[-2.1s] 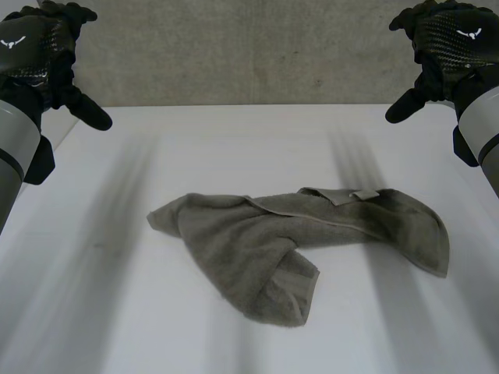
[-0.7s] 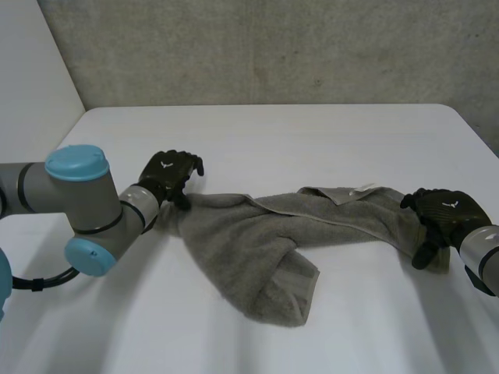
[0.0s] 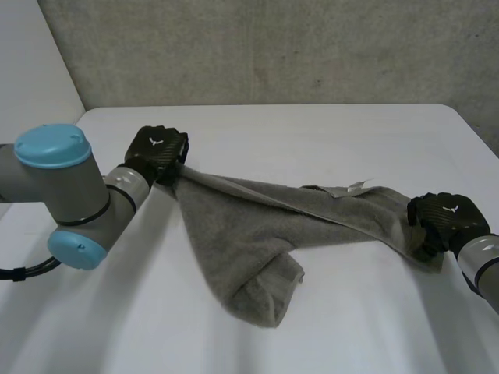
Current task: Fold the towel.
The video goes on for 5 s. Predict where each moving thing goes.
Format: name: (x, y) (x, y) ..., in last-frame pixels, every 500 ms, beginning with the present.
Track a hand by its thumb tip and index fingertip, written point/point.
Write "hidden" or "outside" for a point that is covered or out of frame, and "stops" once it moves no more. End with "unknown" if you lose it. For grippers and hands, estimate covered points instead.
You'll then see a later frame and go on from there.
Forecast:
grey towel: (287, 232) (276, 225) (269, 221) (269, 221) (261, 218) (277, 156) (271, 191) (256, 147) (261, 185) (264, 192) (267, 200)
left robot hand: (173, 178)/(182, 162) (164, 170)/(177, 152) (158, 166)/(172, 147) (156, 169)/(170, 149) (158, 172)/(171, 152) (87, 76)/(108, 45) (109, 143)/(122, 124) (113, 150)/(124, 132) (128, 227)/(137, 207) (123, 243)/(135, 217) (114, 257)/(127, 235)
right robot hand: (419, 256)/(412, 223) (408, 257)/(399, 220) (400, 262)/(391, 223) (395, 273)/(387, 234) (398, 231)/(394, 213) (491, 37)/(494, 12) (425, 128)/(414, 106) (394, 144)/(386, 125) (400, 209)/(391, 191) (416, 214)/(408, 196) (426, 230)/(415, 211)

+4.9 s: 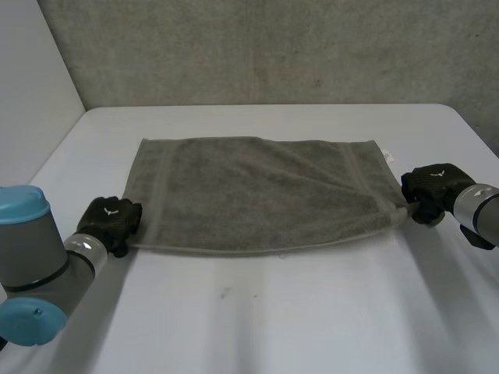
grey towel: (264, 194) (281, 222) (283, 220) (286, 219) (289, 217) (290, 217) (327, 222) (344, 227) (329, 228) (315, 229) (294, 231)
left robot hand: (122, 253)/(133, 232) (84, 270)/(103, 247) (100, 245)/(118, 205) (116, 220)/(132, 162) (132, 194)/(147, 120) (142, 199)/(152, 118) (146, 211)/(152, 130) (167, 218)/(177, 140) (202, 227)/(217, 153) (237, 236)/(257, 166) (223, 232)/(239, 156)
right robot hand: (416, 218)/(408, 200) (468, 278)/(443, 256) (463, 255)/(441, 220) (458, 232)/(438, 185) (453, 209)/(436, 150) (446, 233)/(431, 187) (477, 248)/(468, 220) (478, 247)/(472, 223) (442, 254)/(434, 228) (406, 261)/(395, 233) (340, 239)/(322, 202)

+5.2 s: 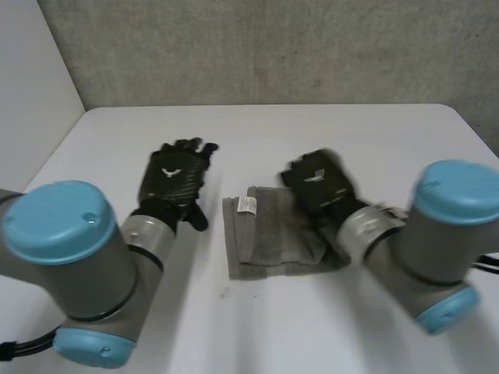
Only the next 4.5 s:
grey towel: (284, 233) (273, 232) (274, 231) (274, 231) (274, 231) (274, 230) (315, 218) (473, 173) hidden hidden
left robot hand: (203, 228)/(216, 146) (189, 213)/(196, 132) (260, 256)/(269, 188) (192, 205)/(197, 120) (109, 121)/(106, 9) (108, 128)/(104, 18) (104, 123)/(96, 10) (103, 121)/(95, 7) (102, 121)/(94, 5) (101, 120)/(93, 3)
right robot hand: (306, 222)/(284, 179) (260, 244)/(229, 175) (313, 245)/(296, 185) (337, 192)/(323, 123) (404, 98)/(404, 7) (401, 109)/(399, 16) (407, 98)/(407, 1) (408, 96)/(412, 0) (410, 94)/(414, 0) (410, 91)/(415, 0)
human hand: outside outside outside outside outside (332, 191)/(319, 177) (307, 186)/(306, 179) outside outside outside

